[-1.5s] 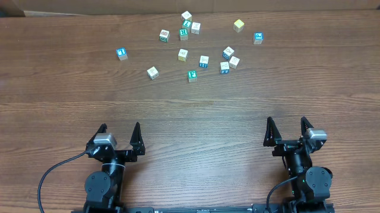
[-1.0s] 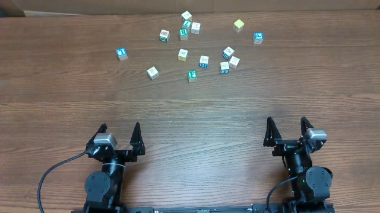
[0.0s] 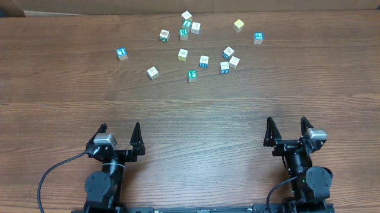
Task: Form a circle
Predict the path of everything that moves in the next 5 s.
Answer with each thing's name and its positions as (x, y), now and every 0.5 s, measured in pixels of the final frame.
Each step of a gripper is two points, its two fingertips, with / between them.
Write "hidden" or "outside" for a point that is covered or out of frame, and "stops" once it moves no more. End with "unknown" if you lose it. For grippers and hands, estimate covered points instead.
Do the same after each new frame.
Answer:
robot's left gripper: (106, 125)/(136, 124) (106, 125)/(136, 124) (112, 125)/(141, 126) (93, 118)/(130, 126) (49, 82)/(107, 103) (86, 24)/(134, 36) (113, 31)/(151, 35) (134, 43)/(134, 43) (129, 43)/(141, 44) (126, 42)/(143, 44) (135, 43)/(136, 43)

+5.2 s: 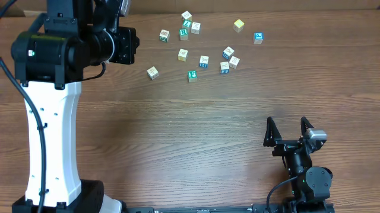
robot's left gripper: (136, 42)/(137, 42) (134, 42)/(141, 42) (127, 57)/(157, 52) (132, 65)/(149, 59) (141, 71)/(153, 67) (143, 74)/(162, 68) (147, 72)/(160, 67) (150, 71)/(160, 68) (150, 72)/(160, 69) (150, 75)/(158, 73) (142, 68)/(152, 66)

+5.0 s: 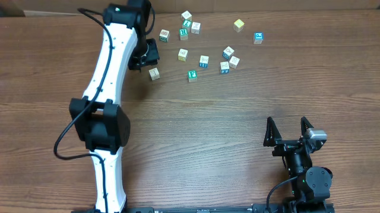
white letter block: (154, 74) (154, 74) (155, 75) (155, 75) (151, 80) (147, 85) (159, 98) (191, 119) hidden hidden hidden
robot's left gripper: (142, 68)/(152, 66) (142, 70)/(159, 66) (146, 76)/(161, 72) (149, 74)/(158, 72) (150, 78)/(155, 77) (143, 79)/(149, 77) (156, 96)/(161, 96) (191, 118)/(197, 119) (197, 121)/(202, 121) (192, 118)/(197, 118) (193, 119)/(197, 119)

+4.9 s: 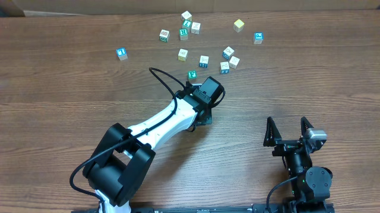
green letter block: (192, 76) (192, 76) (192, 76) (192, 76) (192, 76) (192, 76) (192, 76) hidden (189, 77) (183, 85) (173, 89)
robot's left gripper: (192, 117)/(197, 117) (193, 119)/(202, 118) (194, 118)/(201, 118) (191, 118)/(204, 118) (187, 116)/(204, 117) (190, 51)/(195, 51) (185, 68)/(202, 69) (182, 73)/(196, 73) (184, 73)/(192, 72) (182, 79)/(185, 79) (170, 82)/(174, 82)

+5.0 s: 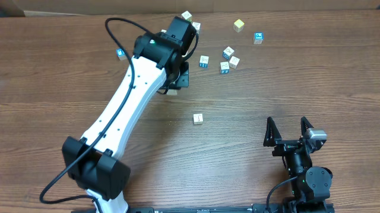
green letter block: (172, 89) (169, 115) (179, 135) (187, 142) (193, 141) (194, 140) (195, 141) hidden hidden hidden hidden
robot's left gripper: (170, 83)/(174, 83) (166, 108)/(170, 108) (175, 133)/(179, 133) (186, 138)/(189, 138) (191, 135)/(194, 135) (192, 135)/(196, 135) (186, 138)/(201, 137) (188, 142)/(200, 141) (189, 143)/(198, 143) (191, 142)/(198, 142) (191, 138)/(198, 138)

